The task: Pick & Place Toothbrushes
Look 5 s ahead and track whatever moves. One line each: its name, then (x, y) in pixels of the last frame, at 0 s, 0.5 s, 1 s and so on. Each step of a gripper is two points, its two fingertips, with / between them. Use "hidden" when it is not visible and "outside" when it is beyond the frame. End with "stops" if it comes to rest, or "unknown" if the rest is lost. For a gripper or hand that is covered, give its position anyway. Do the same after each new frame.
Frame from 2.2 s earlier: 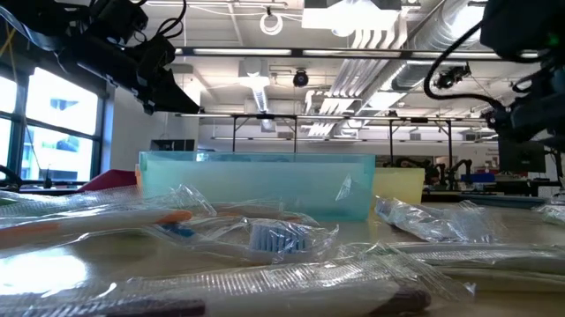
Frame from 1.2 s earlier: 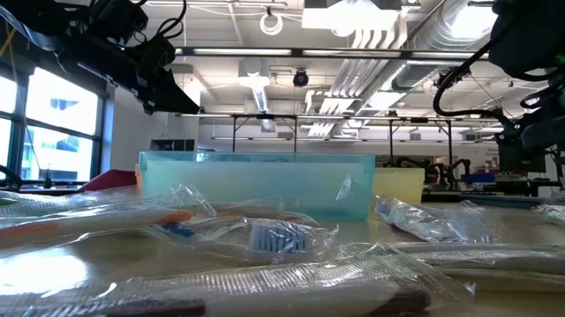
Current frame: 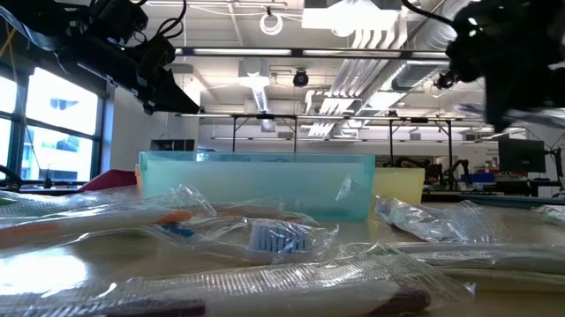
wrapped dark-handled toothbrush: (516, 115) (450, 105) (383, 95) (347, 112) (338, 138) (335, 154) hidden hidden hidden hidden hidden
robot's right gripper: (490, 123)/(494, 128) (383, 76)/(386, 81) (354, 56)/(357, 59) (339, 90)/(342, 92) (336, 128)/(339, 130) (329, 141)/(332, 142) (328, 167)/(331, 169) (326, 170)/(334, 175) (324, 139)/(328, 142) (314, 116)/(315, 116) (307, 109)/(307, 109)

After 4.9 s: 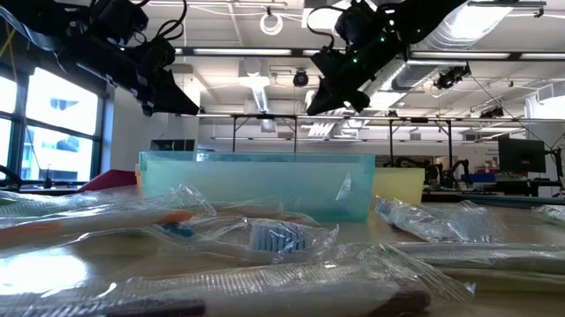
robot's left gripper: (197, 111)/(198, 109) (193, 117)/(194, 114) (193, 117)/(194, 114) (193, 117)/(194, 115) (193, 117)/(194, 115) (190, 121)/(191, 119) (185, 128)/(186, 126) stops
robot's right gripper: (308, 112)/(309, 112) (300, 96)/(301, 96) (344, 66)/(344, 66) (361, 63)/(361, 64) (361, 62)/(361, 62) (361, 56)/(361, 56) (375, 25)/(375, 25) (421, 37)/(422, 37) (548, 65)/(548, 65) outside outside

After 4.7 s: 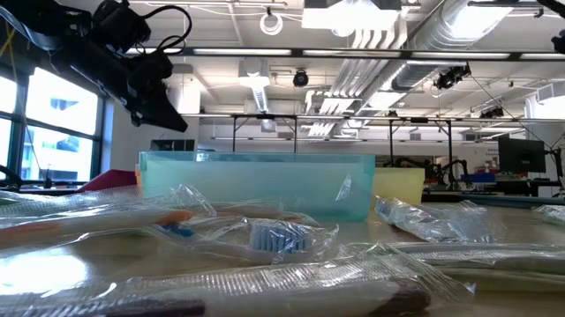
wrapped red and white toothbrush: hidden hidden hidden hidden hidden hidden hidden (539, 63) (479, 79) (398, 97) (352, 91)
robot's left gripper: (185, 128)/(186, 126) (185, 128)/(186, 126) (185, 128)/(186, 126) (185, 128)/(186, 126) (185, 128)/(186, 126) (185, 128)/(186, 126) (185, 128)/(186, 126) (188, 124)/(189, 122) (190, 122)/(191, 119) (190, 122)/(191, 119) (205, 96)/(206, 91)
robot's right gripper: outside outside outside outside outside outside outside outside (447, 84)/(449, 86) (383, 103)/(384, 105) (346, 99)/(346, 100)

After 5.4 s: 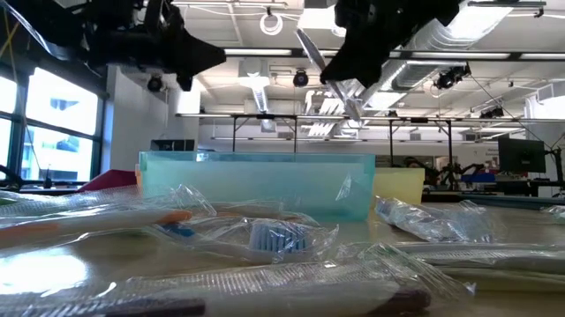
wrapped red and white toothbrush: (328, 75) (327, 74) (325, 74) (324, 73) (324, 73) (324, 74) (323, 77) (319, 83) (298, 104) (281, 125) (277, 147)
robot's left gripper: (227, 56)/(226, 51) (276, 59)/(275, 53) (310, 52)/(308, 39) (316, 52)/(315, 39) (315, 53)/(315, 45) (315, 53)/(314, 51) (315, 56)/(314, 54) (313, 62)/(313, 60) (291, 88)/(291, 87) (273, 112)/(273, 111) (278, 140)/(279, 139)
robot's right gripper: (322, 77)/(322, 78) (318, 74)/(318, 75) (318, 76)/(318, 77) (318, 76)/(318, 77) (317, 76)/(318, 76) (318, 76)/(318, 77) (318, 76)/(318, 78) (328, 57)/(329, 68) (356, 32)/(356, 46) (346, 66)/(346, 76) (342, 77)/(344, 86)

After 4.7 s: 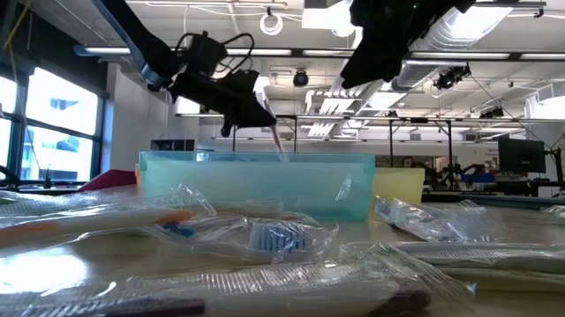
wrapped red and white toothbrush: (275, 134) (279, 156) hidden hidden hidden hidden hidden hidden hidden hidden hidden
robot's left gripper: (273, 123)/(273, 122) (278, 148)/(279, 147) (270, 153)/(277, 148) (264, 154)/(272, 150) (263, 163)/(271, 161) (265, 159)/(273, 157) (257, 162)/(265, 162) (266, 154)/(272, 154) (267, 154)/(274, 154) (268, 154)/(274, 154) (263, 148)/(269, 147)

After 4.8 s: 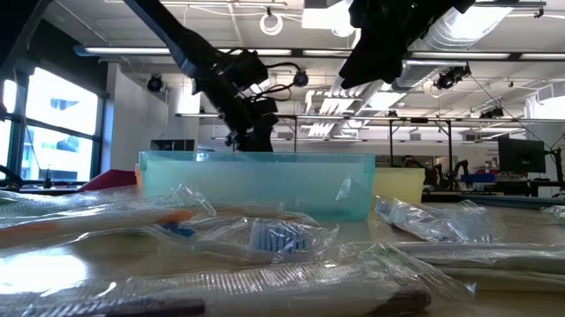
robot's left gripper: (266, 162)/(273, 161) (240, 126)/(244, 124) (209, 94)/(209, 91) (188, 69)/(183, 64) (188, 70)/(184, 65) (188, 70)/(184, 65) (188, 70)/(184, 65) (186, 73)/(182, 68) (186, 73)/(182, 68) (186, 73)/(183, 67) (183, 80)/(179, 74)
robot's right gripper: (341, 76)/(343, 86) (340, 78)/(342, 87) (337, 76)/(340, 85) (334, 73)/(337, 82) (331, 71)/(334, 79) (328, 46)/(330, 54) (328, 47)/(327, 57) (355, 26)/(353, 36) (379, 20)/(375, 31) (374, 61)/(374, 68) (369, 77)/(370, 83)

